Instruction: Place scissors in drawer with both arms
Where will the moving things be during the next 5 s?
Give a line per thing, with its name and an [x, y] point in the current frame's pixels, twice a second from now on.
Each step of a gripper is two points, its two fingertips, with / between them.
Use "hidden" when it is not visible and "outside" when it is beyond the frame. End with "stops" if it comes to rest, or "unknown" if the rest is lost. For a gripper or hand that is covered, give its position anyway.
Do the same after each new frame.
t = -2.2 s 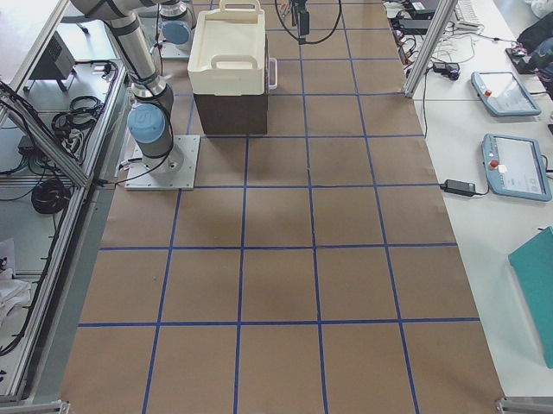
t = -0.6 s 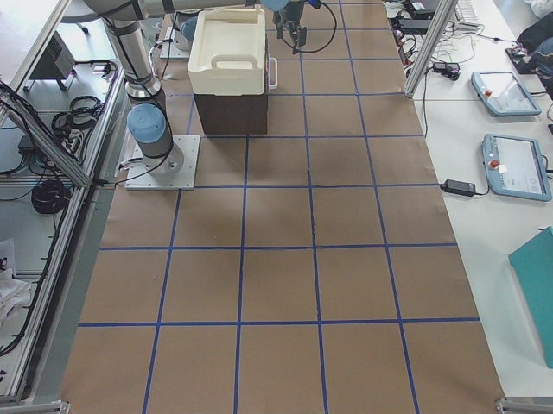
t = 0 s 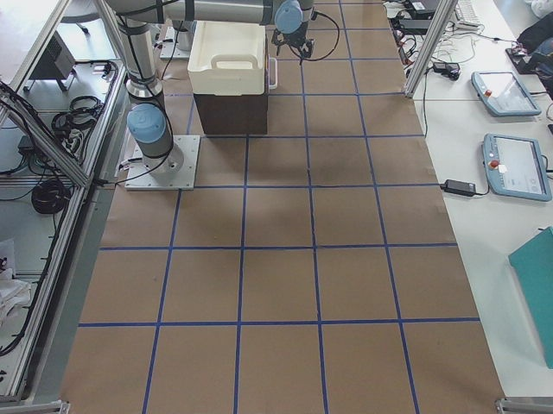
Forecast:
robot's left gripper: outside outside outside [296, 5]/[281, 5] [293, 10]/[278, 9] [293, 12]/[277, 11] [293, 14]/[278, 13] [293, 16]/[280, 15] stops
robot's right gripper: [279, 56]/[300, 64] [278, 64]/[299, 69] [278, 71]/[299, 73] [277, 72]/[296, 74] [275, 73]/[295, 76] [275, 76]/[293, 79] [277, 73]/[296, 76] [278, 69]/[297, 72] [273, 71]/[293, 75] [272, 73]/[291, 77] [273, 76]/[292, 80]

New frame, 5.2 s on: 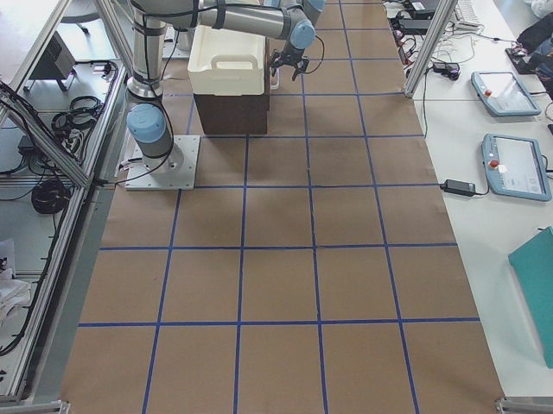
wooden drawer with white handle: [250, 76] [251, 76] [260, 76] [269, 77] [276, 77] [282, 77] [286, 78] stops
robot's left gripper: [290, 17]/[283, 16] [293, 12]/[288, 12] [298, 4]/[293, 4] outside outside outside outside outside outside outside outside
robot's right gripper: [274, 77]/[292, 81] [276, 80]/[291, 82] [283, 79]/[291, 80] [294, 74]/[301, 75] [303, 75]/[310, 75] [309, 76]/[316, 77] [314, 75]/[321, 76] [318, 77]/[325, 77] [323, 78]/[330, 78] [324, 75]/[333, 75] [316, 58]/[336, 61]

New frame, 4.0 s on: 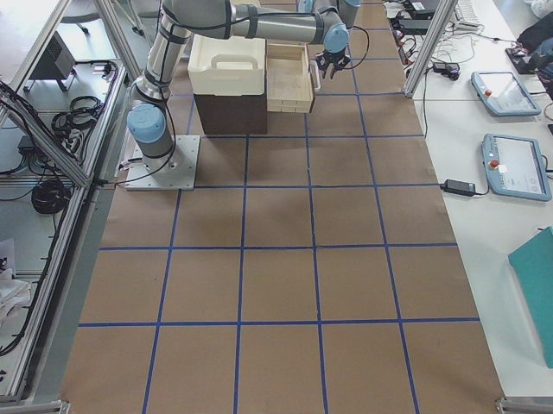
orange-handled scissors: hidden hidden hidden hidden [301, 38] [298, 49] [292, 61] [289, 66] [287, 69] [286, 71] [285, 73]
robot's left gripper: outside outside outside [303, 8]/[295, 8] [303, 33]/[296, 33] [299, 50]/[292, 50] [295, 58]/[288, 58] [292, 64]/[285, 64] [289, 67]/[282, 67] [288, 68]/[281, 68] [289, 67]/[277, 67]
robot's right gripper: [323, 78]/[330, 78] [324, 75]/[333, 75] [316, 58]/[336, 61] [307, 45]/[328, 56] [304, 35]/[312, 51] [301, 34]/[305, 50] [301, 33]/[302, 50] [302, 33]/[303, 49] [308, 34]/[308, 52] [311, 35]/[310, 53] [314, 37]/[312, 55]

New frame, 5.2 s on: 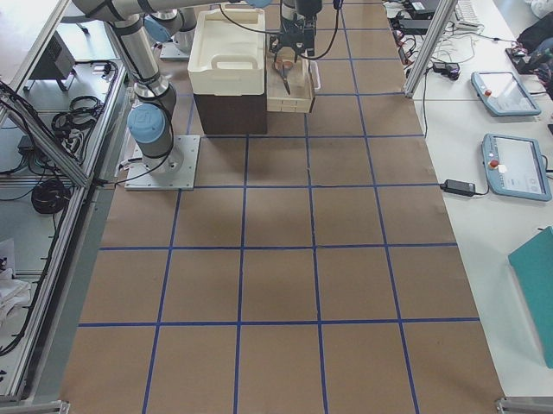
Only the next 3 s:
robot's left gripper: [293, 63]/[275, 63] [306, 32]/[287, 34] outside outside outside stops

